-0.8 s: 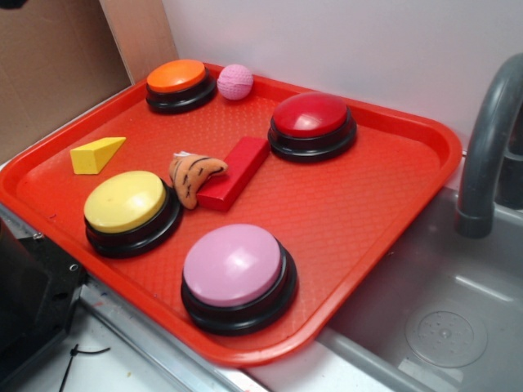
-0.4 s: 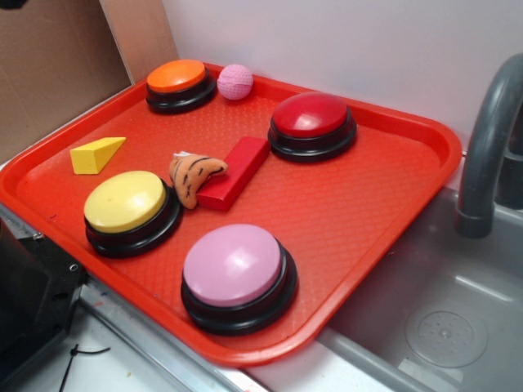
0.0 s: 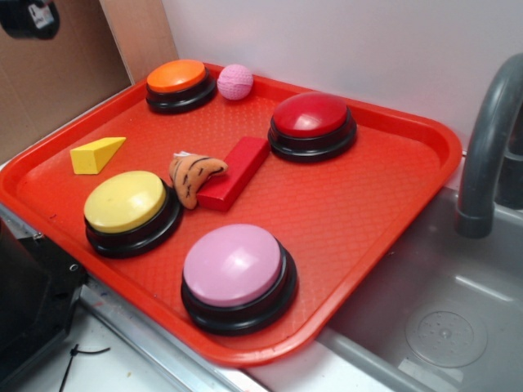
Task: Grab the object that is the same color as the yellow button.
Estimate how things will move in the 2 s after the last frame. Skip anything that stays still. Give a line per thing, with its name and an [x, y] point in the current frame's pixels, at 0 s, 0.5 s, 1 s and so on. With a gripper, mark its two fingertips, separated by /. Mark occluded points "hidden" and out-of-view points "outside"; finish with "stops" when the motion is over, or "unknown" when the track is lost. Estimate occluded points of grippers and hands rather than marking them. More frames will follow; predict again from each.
yellow wedge block: [96, 154] [96, 154] [94, 152] [91, 145] [88, 138]
robot's right gripper: outside/[42, 34] outside/[59, 94] [37, 137]/[93, 130] [72, 162]/[122, 156] [70, 162]/[110, 160]

